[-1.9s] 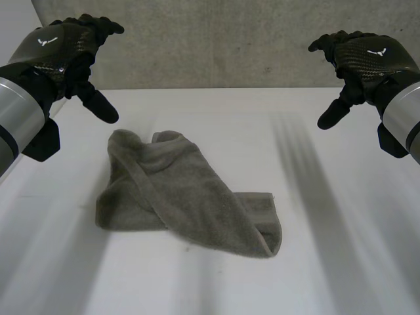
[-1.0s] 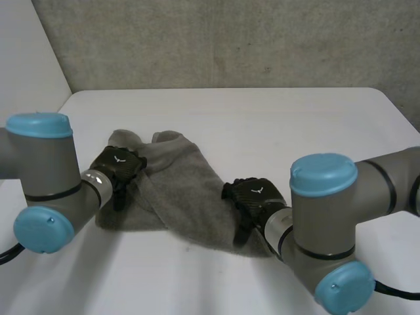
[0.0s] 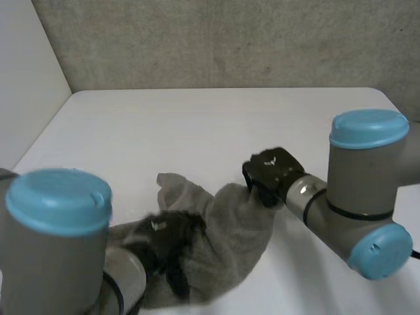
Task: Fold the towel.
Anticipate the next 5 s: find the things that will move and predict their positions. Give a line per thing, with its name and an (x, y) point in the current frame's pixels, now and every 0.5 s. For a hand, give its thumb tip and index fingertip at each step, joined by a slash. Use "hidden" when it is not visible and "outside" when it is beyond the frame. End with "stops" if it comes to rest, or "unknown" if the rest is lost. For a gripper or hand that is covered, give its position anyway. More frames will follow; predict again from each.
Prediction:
gray towel: (187, 247) (190, 202) (193, 157) (197, 149) (203, 198) (200, 203) (200, 203) (200, 203) (200, 203) (201, 203) (206, 103)
left hand: (184, 297)/(203, 229) (166, 242)/(181, 191) (149, 187)/(159, 154) (141, 168)/(153, 133) (150, 203)/(172, 138) (157, 247)/(175, 207) (154, 241)/(169, 213) (155, 240)/(171, 205) (152, 241)/(168, 203) (152, 245)/(165, 216) (133, 60)/(142, 49)
right hand: (266, 203)/(250, 188) (271, 193)/(256, 180) (275, 183)/(262, 171) (281, 192)/(267, 179) (287, 230)/(271, 214) (290, 230)/(273, 216) (290, 230)/(273, 216) (290, 231)/(273, 216) (290, 232)/(273, 217) (291, 231)/(273, 216) (303, 93)/(285, 62)

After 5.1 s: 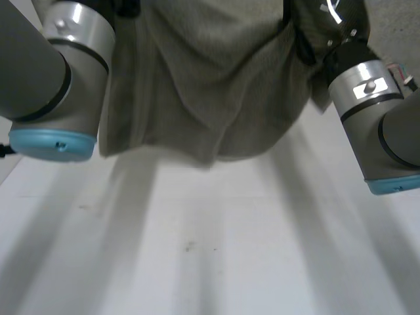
gray towel: (207, 77) (227, 180) (219, 173) (198, 156) (188, 153) (191, 165) (193, 178) (195, 183) stops
left hand: (128, 13)/(136, 7) (138, 230)/(150, 200) (119, 176)/(130, 150) (110, 118)/(120, 93) (101, 103)/(112, 80) (90, 119)/(100, 99) (79, 135)/(88, 118) (76, 146)/(84, 130) (79, 152)/(87, 136) (82, 157)/(90, 140) (83, 158)/(91, 142)
right hand: (306, 59)/(287, 24) (304, 232)/(278, 211) (310, 221)/(289, 174) (276, 222)/(259, 172) (261, 222)/(245, 180) (275, 216)/(259, 179) (289, 210)/(274, 179) (304, 210)/(288, 182) (319, 214)/(302, 188) (315, 209)/(301, 186) (303, 197)/(288, 177)

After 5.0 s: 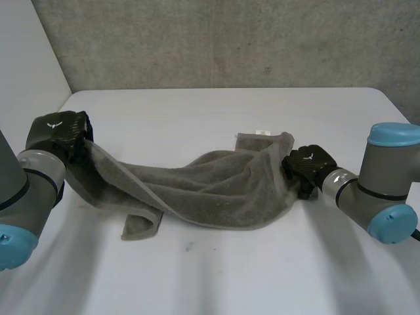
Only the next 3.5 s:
gray towel: (194, 185) (197, 186) (196, 187) (196, 188) (193, 187) (192, 188) (191, 177) (190, 164)
left hand: (83, 158)/(91, 142) (84, 160)/(93, 144) (86, 165)/(94, 149) (87, 167)/(95, 151) (87, 168)/(95, 152) (87, 170)/(96, 154) (81, 158)/(90, 141) (71, 137)/(81, 118)
right hand: (303, 197)/(288, 177) (300, 185)/(290, 166) (311, 205)/(293, 171) (309, 209)/(292, 179) (297, 195)/(282, 171) (297, 189)/(284, 173) (329, 158)/(314, 144) (374, 123)/(356, 111)

